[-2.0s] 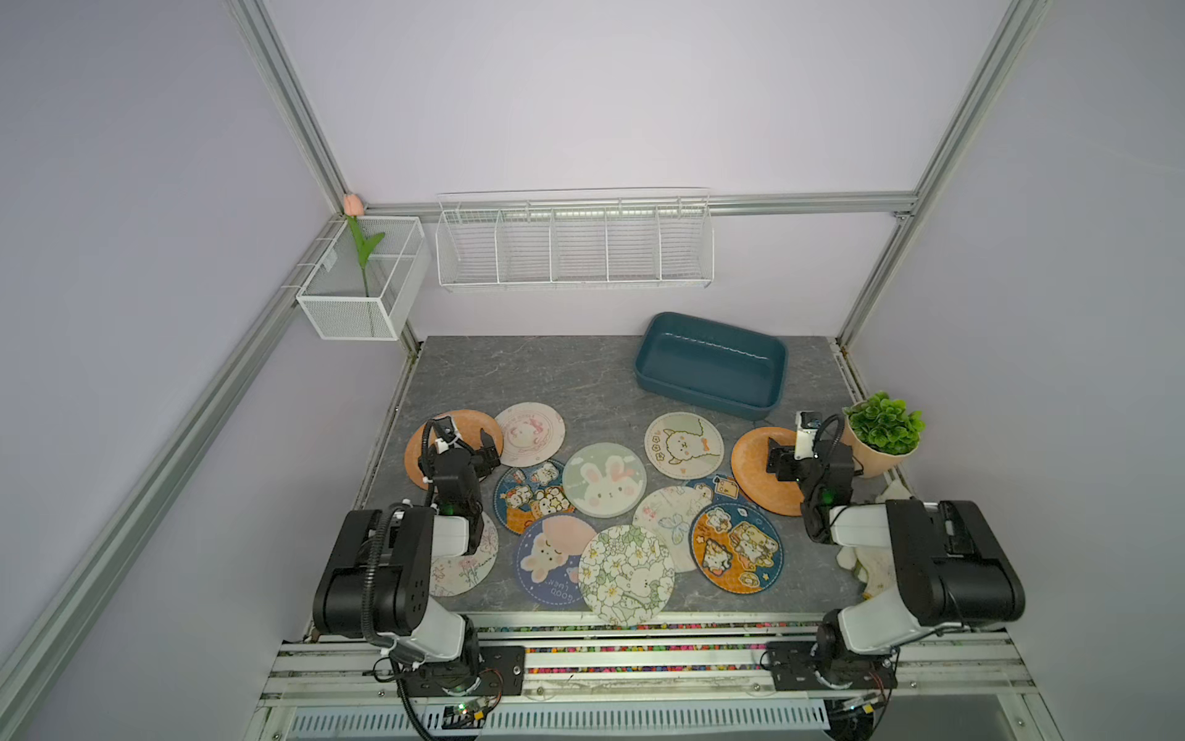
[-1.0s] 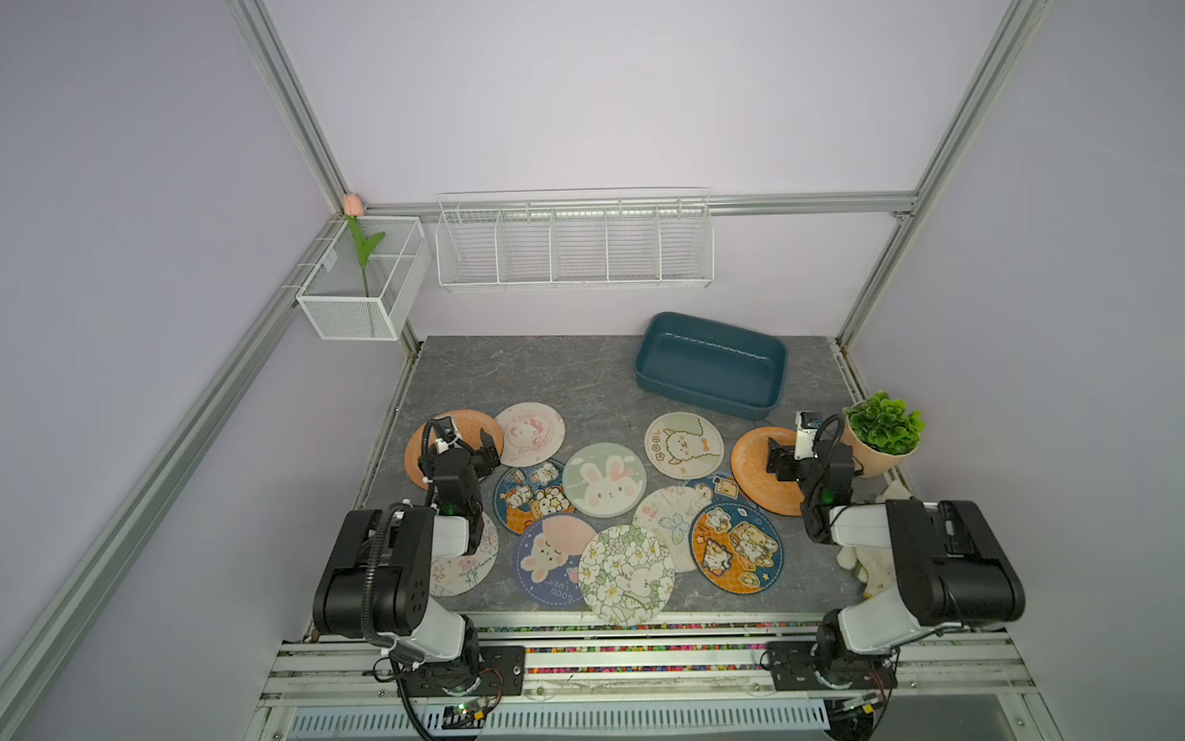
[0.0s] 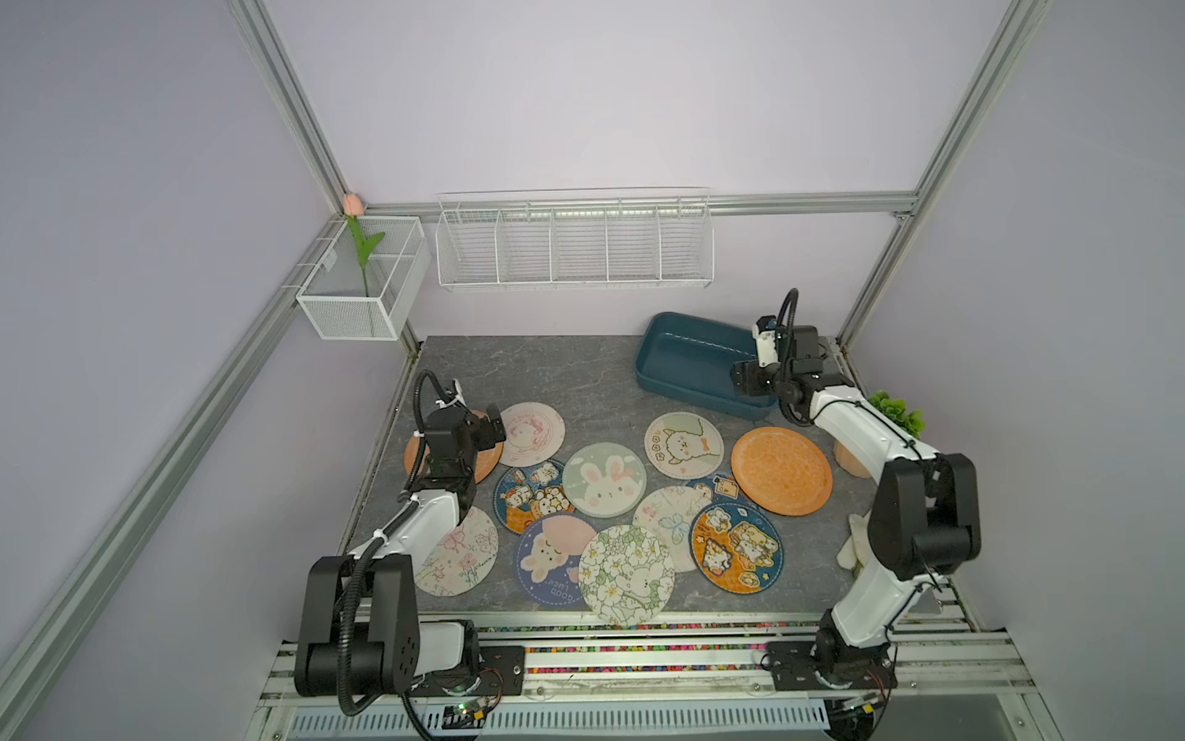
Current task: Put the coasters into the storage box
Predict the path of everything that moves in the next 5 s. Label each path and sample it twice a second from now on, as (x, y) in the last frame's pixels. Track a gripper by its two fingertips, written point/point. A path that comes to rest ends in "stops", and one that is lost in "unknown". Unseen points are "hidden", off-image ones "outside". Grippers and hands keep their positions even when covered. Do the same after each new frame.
teal storage box: (711, 363) (711, 363) (711, 363) (704, 371) (704, 372) (704, 372) (704, 372) (688, 369) (648, 362) (618, 364) (611, 366)
robot's left gripper: (446, 417)/(493, 407) (470, 419)/(515, 411) (472, 419)/(517, 411) (474, 418)/(519, 410) stops
robot's right gripper: (731, 373)/(768, 369) (667, 387)/(696, 379) (638, 389)/(664, 378) (624, 403)/(647, 389) (691, 374)/(724, 369) (758, 383)/(793, 392) (760, 394)/(778, 401) (759, 398)/(762, 398) (710, 378)/(713, 378) (672, 377)/(675, 377) (678, 377)/(683, 378)

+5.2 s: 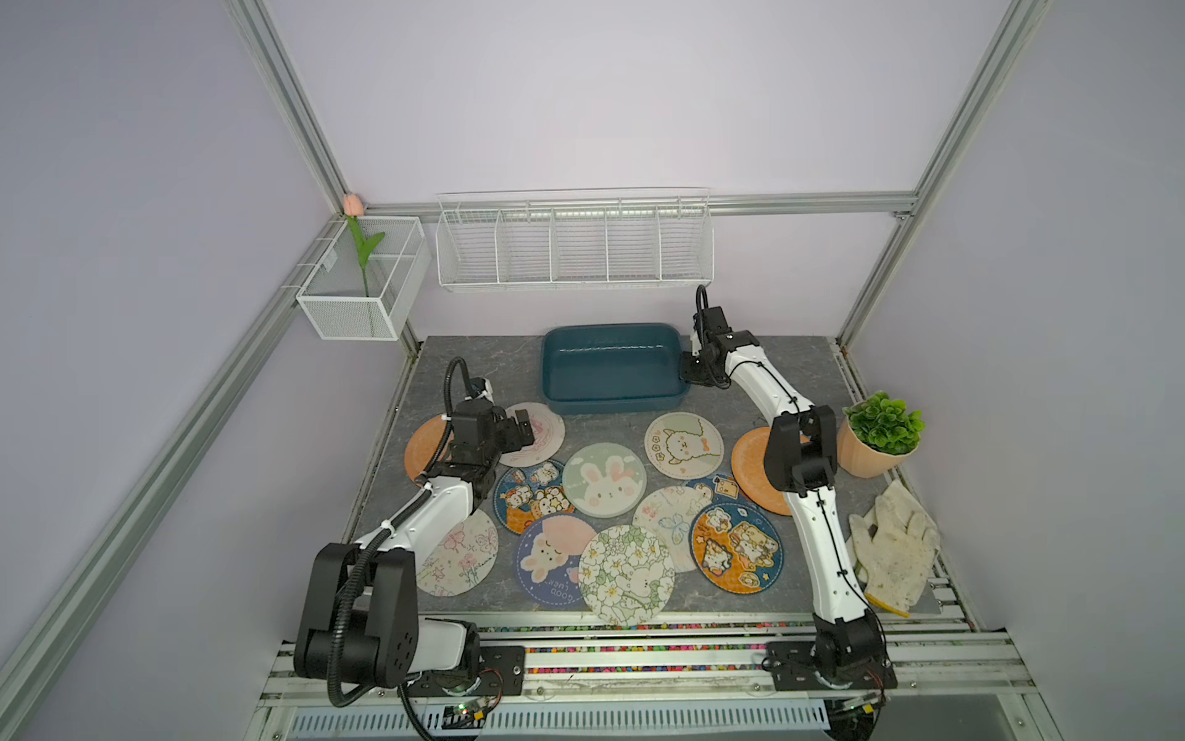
cream cartoon animal coaster: (683, 445) (683, 445) (683, 445) (683, 445) (684, 445) (685, 445) (685, 445) (685, 445) (685, 446) (672, 413) (652, 378)
robot's left gripper: (482, 423)/(525, 415) (507, 431)/(550, 423) (542, 432)/(582, 425) (627, 424)/(656, 418) (647, 439)/(673, 434) (645, 443)/(670, 439) (648, 444)/(672, 440) (649, 444)/(672, 441) (648, 446)/(674, 442) (622, 443)/(650, 434) (592, 451)/(621, 440)
robot's right gripper: (679, 376)/(694, 378) (685, 386)/(716, 392) (707, 409)/(737, 420) (705, 420)/(734, 430) (707, 428)/(735, 438) (708, 433)/(734, 441) (702, 439)/(725, 446) (706, 441)/(717, 445) (709, 441)/(711, 442) (703, 409)/(704, 410) (665, 360)/(667, 361)

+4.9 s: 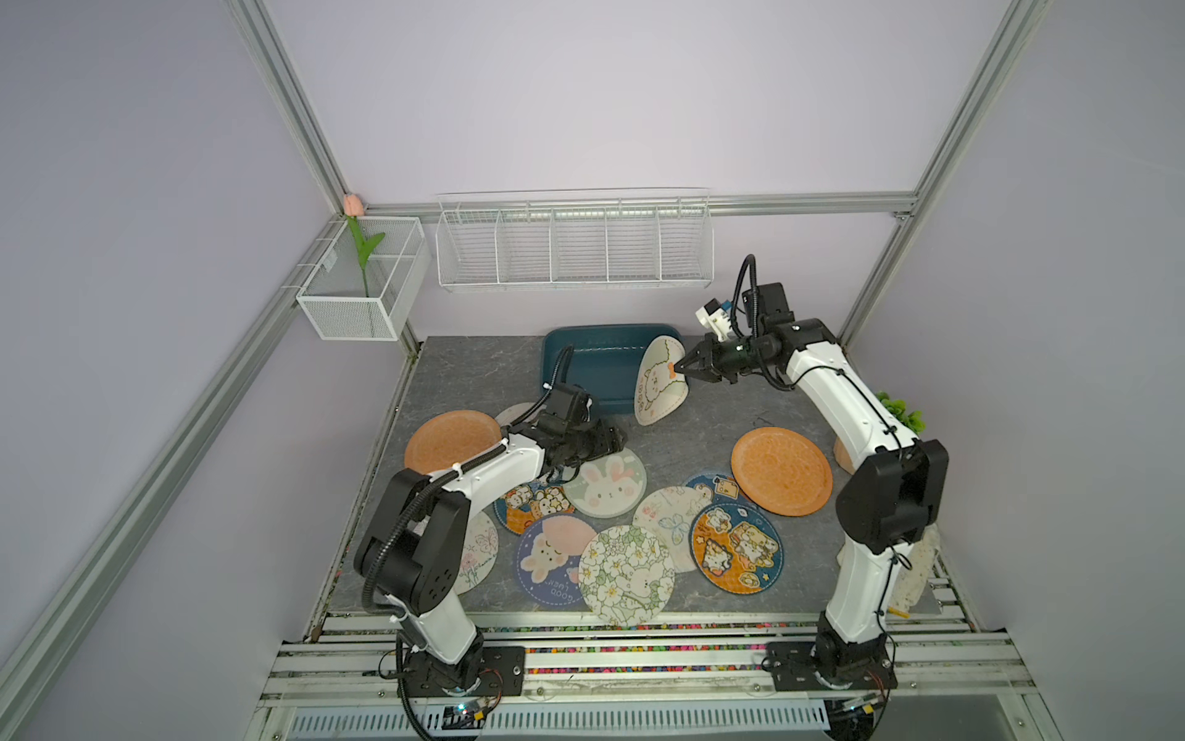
teal storage box: (615, 367) (615, 367) (615, 367) (615, 367) (623, 372) (638, 380) (656, 389) stops
cream cartoon animal coaster: (659, 380) (622, 369) (620, 366) (620, 380) (632, 391) (647, 398) (663, 406) stops
robot's left gripper: (598, 449)/(626, 438) (575, 454)/(604, 441) (563, 453)/(592, 439) (560, 453)/(590, 439) (560, 453)/(590, 439) (560, 454)/(589, 440) (558, 454)/(588, 440) (556, 465)/(585, 455) (559, 482)/(585, 474) stops
robot's right gripper: (674, 369)/(676, 370) (632, 357)/(633, 358) (629, 359)/(630, 360) (640, 372)/(652, 378) (648, 383)/(674, 391) (681, 399)/(712, 405) (692, 417)/(724, 422) (661, 421)/(692, 427) (623, 464)/(652, 464) (627, 476)/(655, 475) (625, 479)/(650, 477)

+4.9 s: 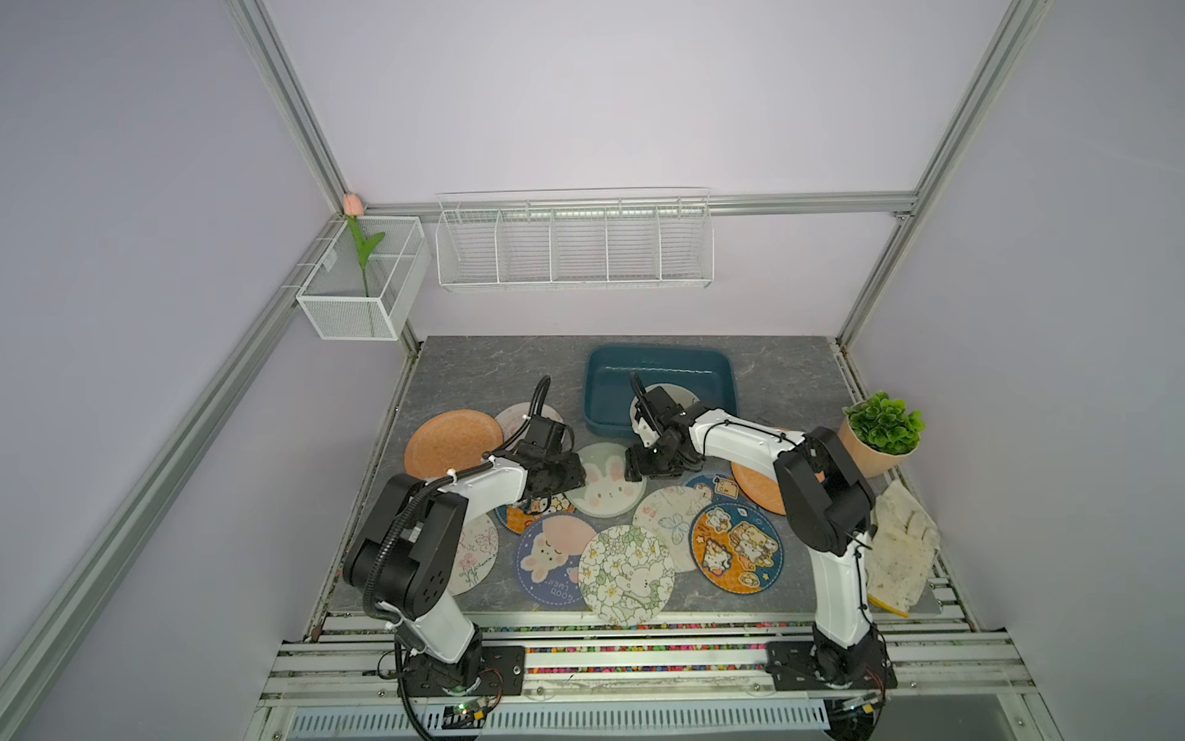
pale green bunny coaster: (604, 478) (604, 478) (605, 478) (605, 478) (605, 478) (604, 476) (583, 435) (619, 383) (657, 369) (668, 388) (661, 402)
robot's left gripper: (563, 481)/(585, 475) (565, 480)/(584, 474) (565, 480)/(584, 474) (566, 480)/(585, 474) (571, 479)/(589, 473) (581, 478)/(582, 478) (586, 427)/(588, 426) (620, 369)/(621, 368) (663, 359)/(664, 359) (665, 380)/(666, 380) (623, 400)/(650, 402)
robot's right gripper: (626, 478)/(651, 477) (624, 478)/(646, 476) (623, 478)/(645, 476) (628, 478)/(652, 475) (624, 479)/(645, 477) (621, 479)/(646, 476) (633, 466)/(665, 467) (656, 457)/(690, 462) (674, 456)/(710, 463) stops

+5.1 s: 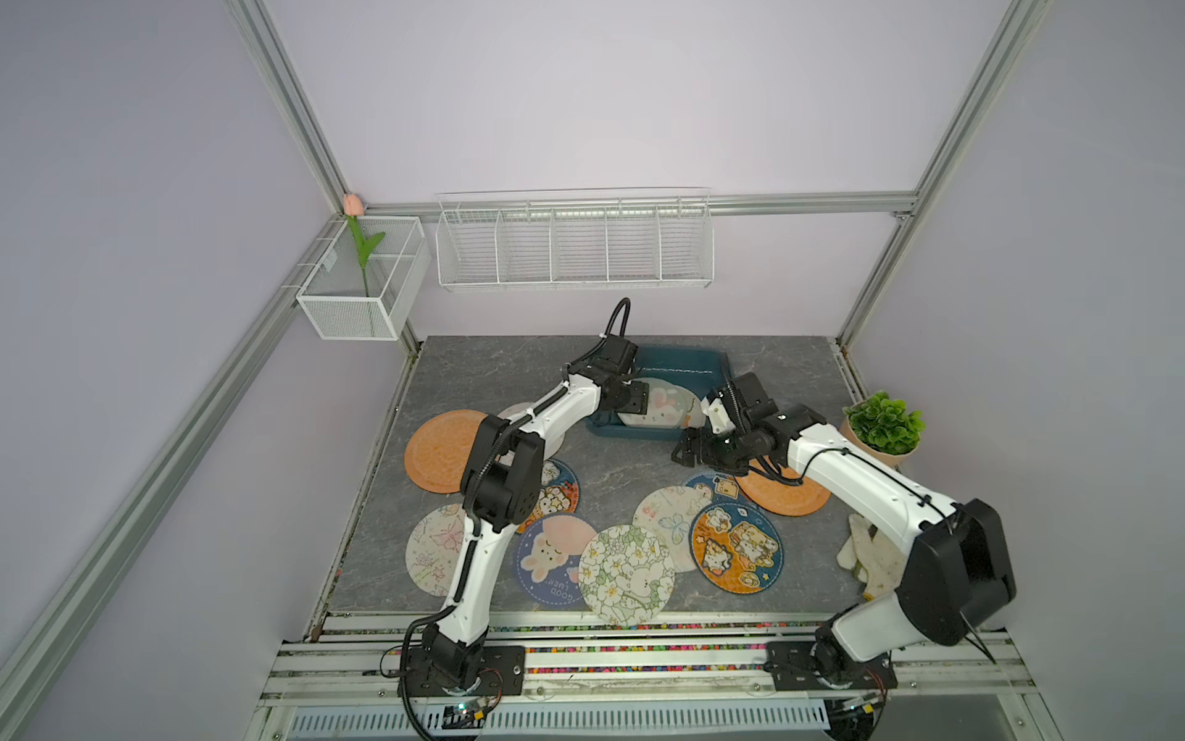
robot's left gripper: (620, 401)/(648, 403) (604, 404)/(636, 403) (547, 425)/(578, 416) (509, 461)/(538, 448) (482, 503)/(513, 485) (487, 504)/(514, 487) (493, 499)/(517, 483) (498, 497)/(522, 482) stops
robot's right gripper: (673, 457)/(709, 465) (656, 448)/(691, 452) (614, 452)/(649, 452) (577, 461)/(612, 459) (561, 474)/(595, 469) (553, 481)/(589, 475) (553, 486)/(589, 478) (554, 494)/(585, 487) (554, 494)/(582, 489) (557, 494)/(575, 491) (568, 490)/(570, 489)

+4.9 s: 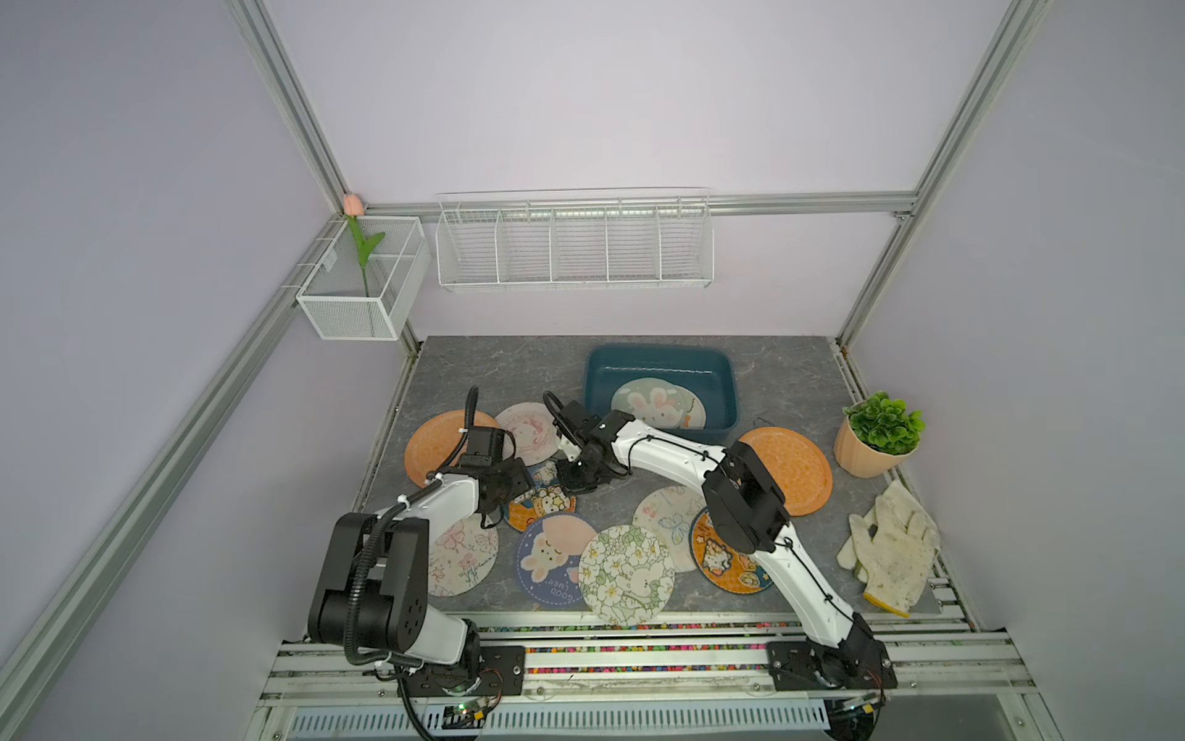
blue and orange cartoon coaster: (539, 495) (557, 476) (594, 417) (620, 372) (648, 387) (659, 400) stops
robot's left gripper: (502, 495)/(529, 479) (500, 498)/(530, 481) (500, 506)/(533, 488) (505, 501)/(540, 481) (511, 501)/(547, 482) (527, 504)/(565, 489) (547, 504)/(584, 493) (565, 535)/(599, 527) (571, 560)/(604, 553) (574, 568)/(604, 560) (576, 571)/(602, 564)
robot's right gripper: (567, 492)/(569, 492) (575, 466)/(577, 465) (601, 423)/(603, 423) (624, 375)/(626, 375) (662, 386)/(664, 386) (666, 403)/(694, 405) (669, 412)/(703, 416) (654, 482)/(690, 483) (643, 540)/(679, 538) (645, 560)/(680, 556) (642, 565)/(676, 561)

